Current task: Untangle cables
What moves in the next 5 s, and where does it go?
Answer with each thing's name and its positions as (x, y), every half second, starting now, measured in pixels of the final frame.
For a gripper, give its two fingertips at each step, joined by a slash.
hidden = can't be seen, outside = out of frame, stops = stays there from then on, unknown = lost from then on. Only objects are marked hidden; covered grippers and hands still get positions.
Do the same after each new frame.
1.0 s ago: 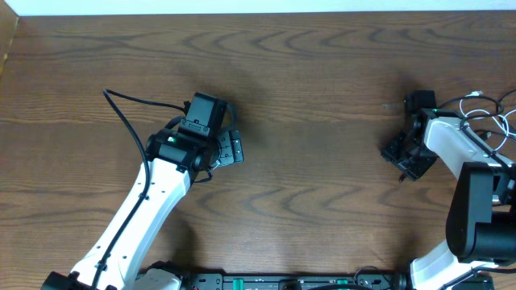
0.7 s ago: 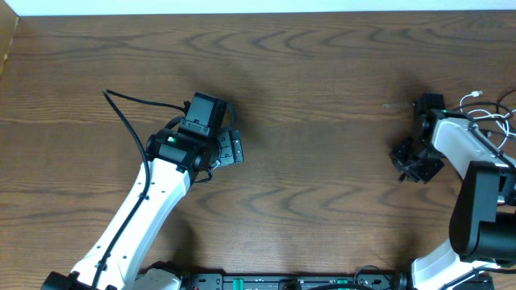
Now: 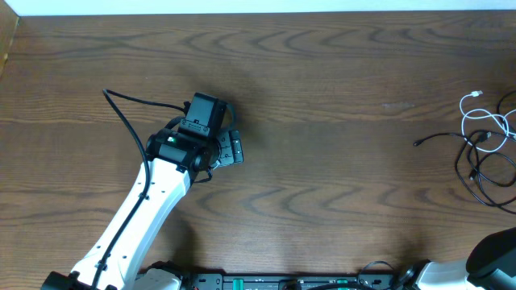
robot's left gripper: (199, 153)/(235, 147) (199, 154)/(235, 148) (198, 154)/(235, 149) (198, 156)/(234, 150) (198, 156)/(234, 150) (200, 142)/(239, 141) (190, 186)/(228, 187) (181, 189)/(221, 190) stops
robot's right gripper: outside (478, 138)/(504, 160) (470, 164)/(485, 177) outside outside (392, 134)/(425, 142) (369, 178)/(410, 178) (391, 179)/(441, 178) (393, 200)/(442, 199) (398, 156)/(453, 149) (396, 153)/(451, 147)

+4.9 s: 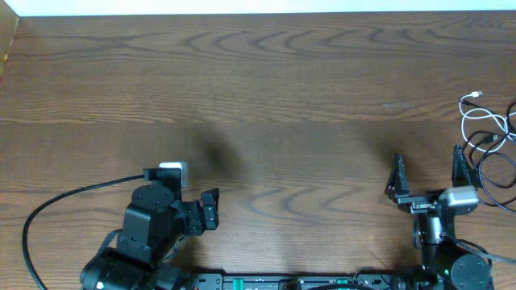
robot's left gripper: (177, 189)/(218, 191) (177, 190)/(218, 191) (177, 190)/(218, 191) (177, 190)/(218, 191) (170, 206)/(211, 206) (145, 186)/(189, 184) (151, 154)/(196, 159) (162, 159)/(204, 169) stops
robot's right gripper: (397, 153)/(453, 147) (387, 161)/(435, 158) stops

